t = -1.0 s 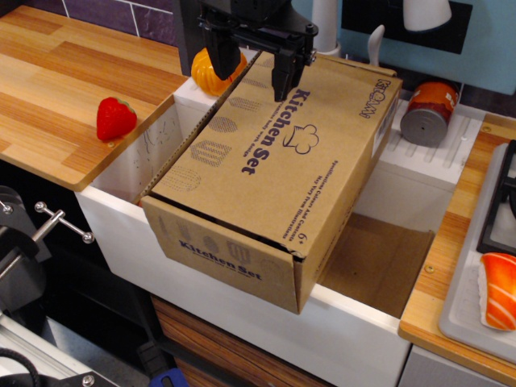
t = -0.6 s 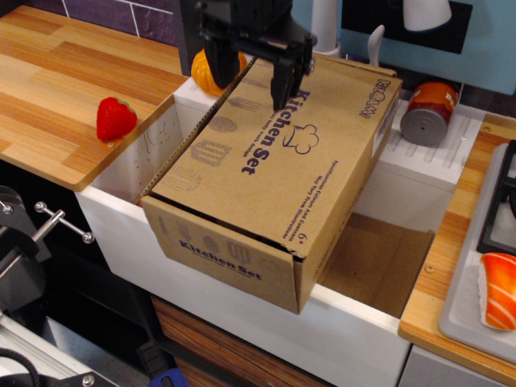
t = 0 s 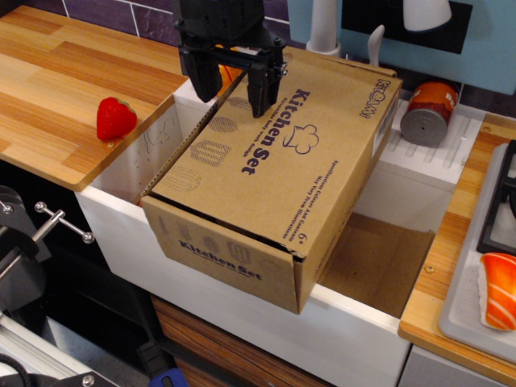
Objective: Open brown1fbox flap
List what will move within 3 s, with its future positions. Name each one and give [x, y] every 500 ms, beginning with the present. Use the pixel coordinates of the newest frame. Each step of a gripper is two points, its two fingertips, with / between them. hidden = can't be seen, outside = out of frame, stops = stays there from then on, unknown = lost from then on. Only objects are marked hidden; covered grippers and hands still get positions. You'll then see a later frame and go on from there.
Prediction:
brown cardboard Kitchen Set box: [272, 176] [272, 176] [272, 176] [285, 185] [322, 207] [327, 227] [334, 239]
black robot gripper: [206, 102]/[258, 117] [213, 108]/[265, 118] [220, 114]/[272, 119] [232, 98]/[293, 102] [279, 86]/[360, 103] [370, 125]/[453, 107] [457, 158]/[514, 113]

